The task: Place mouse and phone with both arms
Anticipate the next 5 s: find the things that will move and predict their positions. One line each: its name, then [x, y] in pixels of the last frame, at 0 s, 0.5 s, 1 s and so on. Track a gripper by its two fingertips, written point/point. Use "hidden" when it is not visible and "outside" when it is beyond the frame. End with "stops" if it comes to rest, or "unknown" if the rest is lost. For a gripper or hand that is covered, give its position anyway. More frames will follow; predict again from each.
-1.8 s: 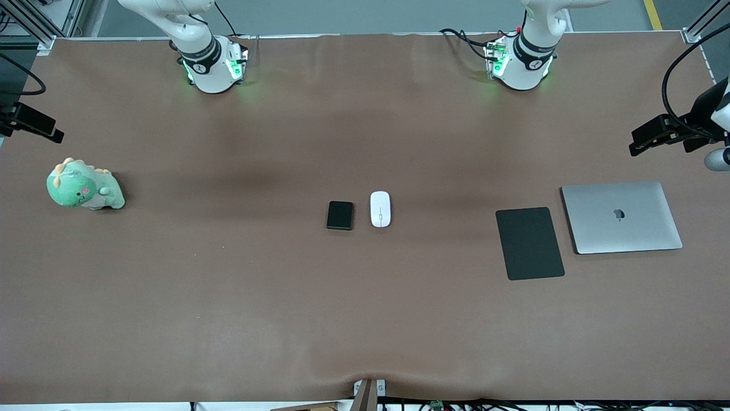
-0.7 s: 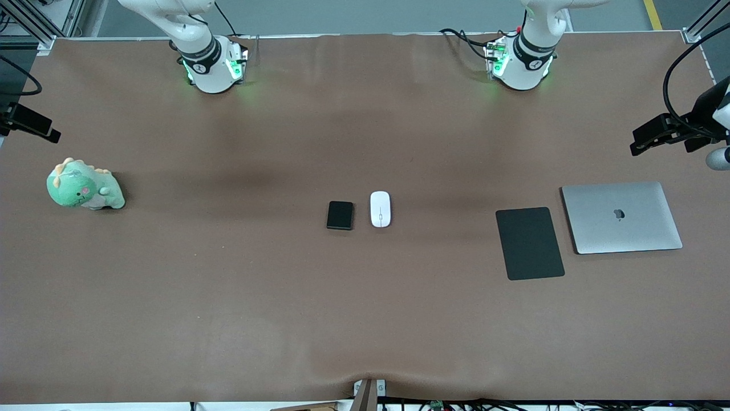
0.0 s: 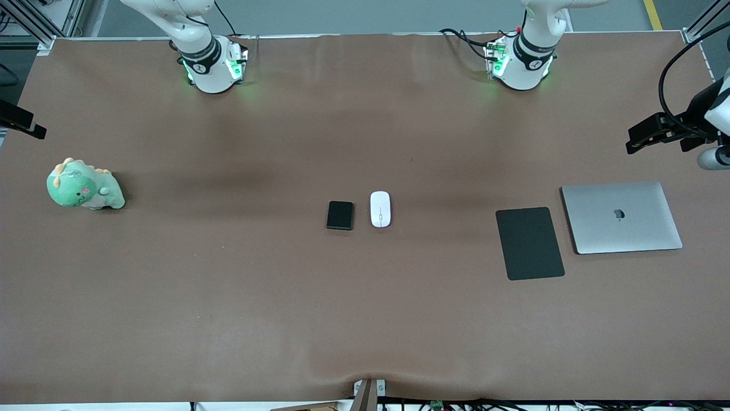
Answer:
white computer mouse: [380, 209] [380, 209] [380, 209] [380, 209] hidden hidden [380, 209] [398, 222] hidden hidden hidden
robot's left gripper: [630, 150]/[680, 147] [601, 162]/[649, 162] [502, 192]/[545, 196] [427, 212]/[463, 214] [372, 206]/[403, 205] [368, 205]/[397, 205] [369, 204]/[393, 204] [378, 214]/[397, 213] [452, 247]/[472, 242] [523, 255]/[544, 249] [530, 250]/[550, 246]
robot's right gripper: [1, 135]/[44, 135] [19, 147]/[60, 147] [28, 155]/[68, 155] [45, 168]/[83, 167] [63, 187]/[99, 186] [104, 207]/[140, 208] [147, 212]/[182, 214] [177, 220]/[212, 220] [229, 221]/[263, 223] [277, 221]/[309, 221] [307, 218]/[338, 219]

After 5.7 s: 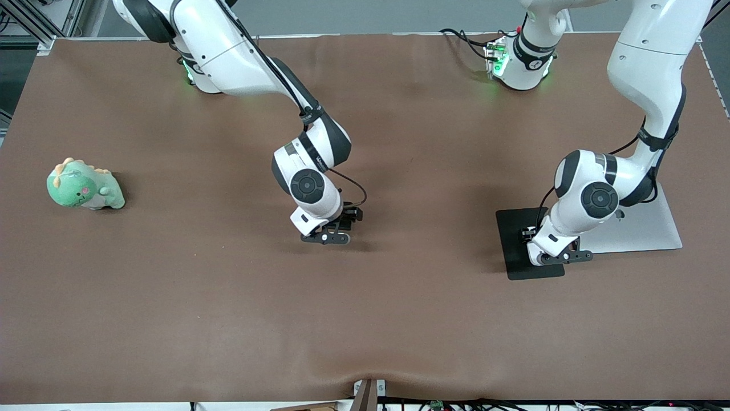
small black phone: [340, 215] [340, 215] [340, 215] [329, 225] [294, 233] [251, 227] [210, 215] [192, 207] [184, 200] [175, 194] [172, 192]
robot's left gripper: [526, 242]/[545, 240] [521, 242]/[540, 240] [520, 250]/[551, 247] [568, 248]/[608, 245] [616, 215]/[663, 209] [634, 166]/[687, 166] [623, 141]/[674, 141] [624, 141]/[674, 138] [614, 141]/[663, 138] [612, 142]/[661, 139] [621, 143]/[670, 139]
robot's right gripper: [325, 217]/[353, 218] [329, 213]/[357, 214] [331, 214]/[354, 214] [320, 221]/[344, 222] [286, 229]/[311, 233] [238, 223]/[263, 228] [196, 211]/[221, 214] [174, 202]/[197, 204] [157, 196]/[179, 197] stops

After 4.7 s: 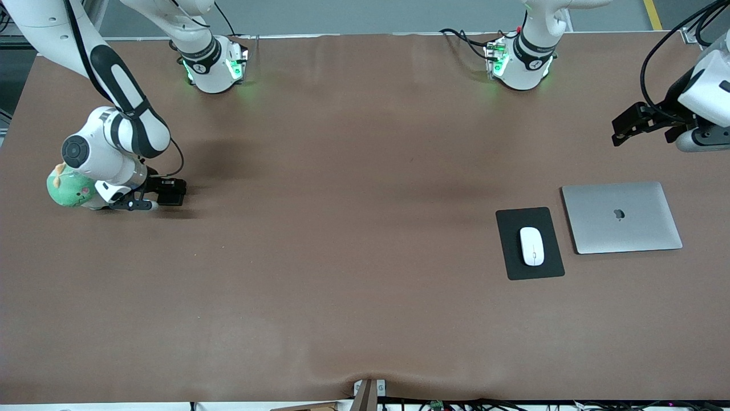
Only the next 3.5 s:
robot's left gripper: [616, 142]/[665, 139] [621, 143]/[670, 139] [621, 143]/[670, 139] [621, 143]/[671, 139] [626, 143]/[675, 139] stops
robot's right gripper: [161, 191]/[182, 191] [149, 198]/[175, 197] [121, 229]/[152, 227] [85, 236]/[122, 231] [47, 234]/[90, 226] [14, 185]/[62, 177] outside/[45, 136] outside/[46, 116]

